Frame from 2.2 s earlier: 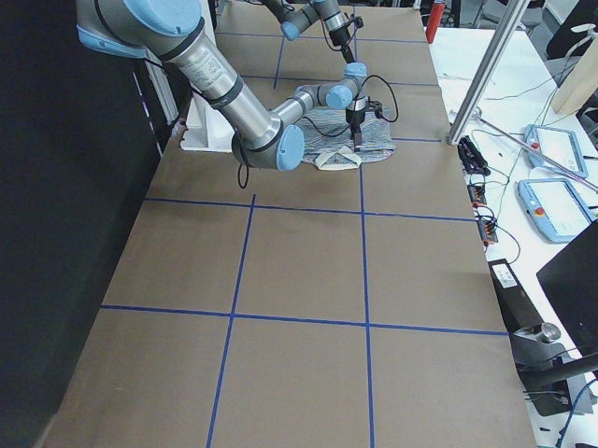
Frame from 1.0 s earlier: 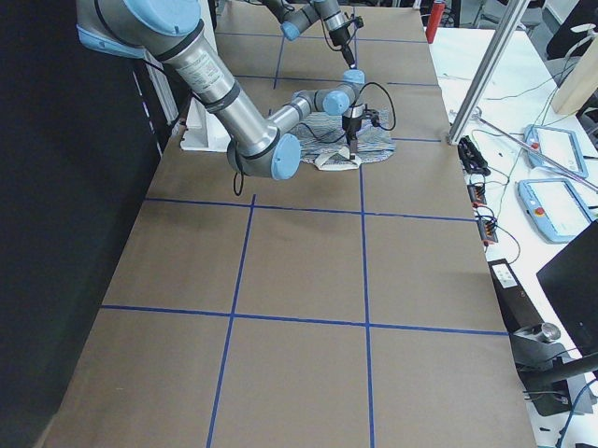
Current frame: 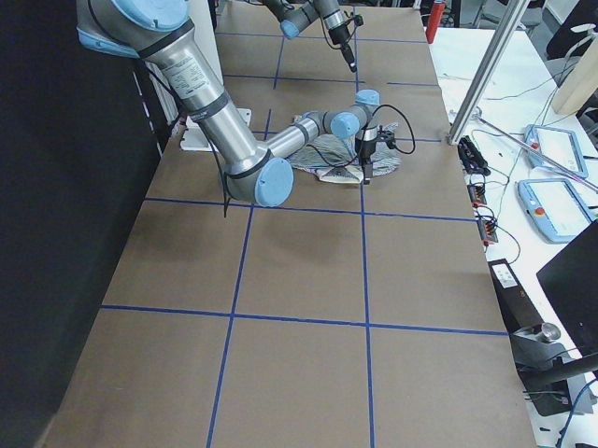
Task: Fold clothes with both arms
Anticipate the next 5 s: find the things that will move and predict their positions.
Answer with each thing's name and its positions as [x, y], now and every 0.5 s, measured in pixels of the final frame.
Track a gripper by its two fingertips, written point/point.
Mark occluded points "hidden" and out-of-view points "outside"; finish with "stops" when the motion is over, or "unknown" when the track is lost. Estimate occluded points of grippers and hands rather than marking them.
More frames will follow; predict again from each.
robot's left gripper: [354, 72]/[355, 74] [353, 71]/[355, 72] [353, 68]/[354, 69] [352, 67]/[354, 68] [352, 66]/[354, 67] [350, 63]/[352, 64] [349, 60]/[351, 61] [349, 63]/[350, 63] [348, 66]/[350, 68] stops
robot's right gripper: [361, 171]/[366, 184] [373, 165]/[377, 179] [384, 166]/[387, 180] [387, 157]/[388, 171] [379, 166]/[382, 180] [387, 181]/[391, 195] [381, 165]/[380, 181] [347, 150]/[336, 165] [314, 154]/[300, 166] [300, 160]/[286, 170] [296, 164]/[286, 171]

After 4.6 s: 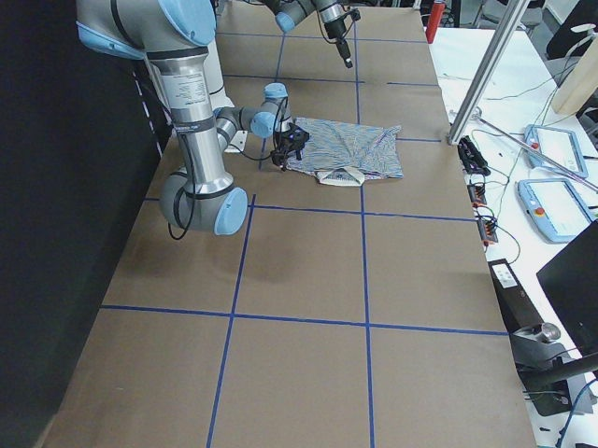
robot's left gripper: [349, 68]/[351, 70] [349, 68]/[351, 70] [349, 68]/[351, 69] [348, 69]/[350, 71] [322, 88]/[325, 92] [298, 108]/[300, 113] [296, 115]/[299, 120] [296, 117]/[298, 121] [294, 118]/[295, 122] stops

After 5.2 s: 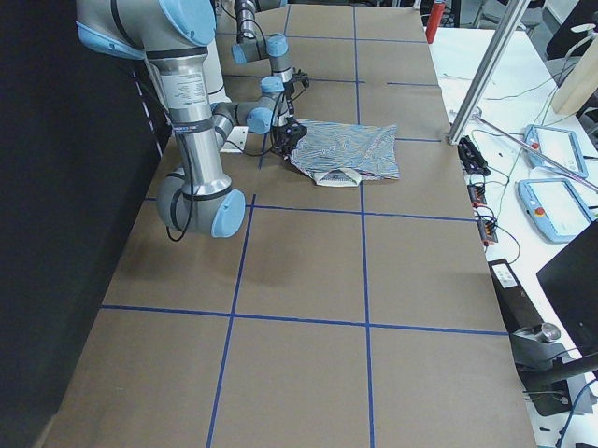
striped shirt with white collar: [344, 150] [346, 150] [348, 150] [350, 149] [356, 150] [361, 150] stops
robot's left gripper: [292, 122]/[292, 123] [287, 114]/[287, 114] [285, 100]/[285, 100] [320, 91]/[320, 91] [351, 102]/[352, 102] [379, 107]/[380, 109] [388, 98]/[390, 102] [366, 119]/[366, 119] [363, 132]/[363, 132] [379, 131]/[379, 131] [403, 116]/[403, 116]
robot's right gripper: [290, 161]/[289, 162] [289, 157]/[288, 157] [295, 144]/[294, 145] [336, 137]/[335, 138] [373, 147]/[372, 148] [395, 155]/[391, 159] [414, 145]/[401, 159] [409, 148]/[395, 164] [405, 151]/[391, 167] [401, 156]/[387, 173] [397, 161]/[383, 177]

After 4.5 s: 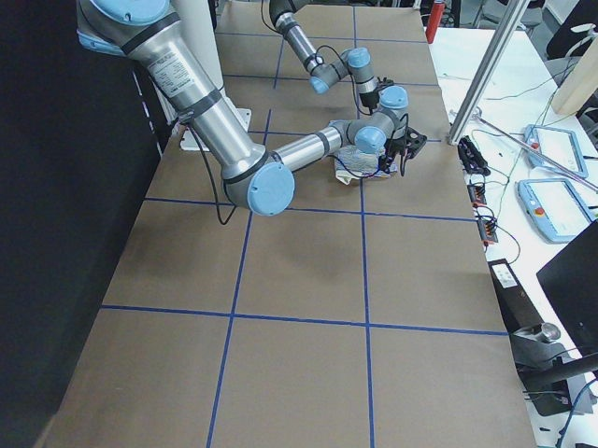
robot's left gripper: [377, 132]/[377, 132] [401, 117]/[401, 117] [406, 92]/[406, 92] [394, 50]/[394, 50] [379, 13]/[379, 13] outside/[355, 2] outside/[341, 1] stops
robot's right gripper: [402, 156]/[388, 172] [397, 160]/[383, 177] [401, 175]/[389, 194] [406, 217]/[402, 241] [391, 253]/[395, 282] [361, 268]/[367, 299] [352, 274]/[360, 306] [353, 277]/[361, 308] [353, 273]/[359, 304] [354, 268]/[359, 299] [351, 268]/[357, 299]

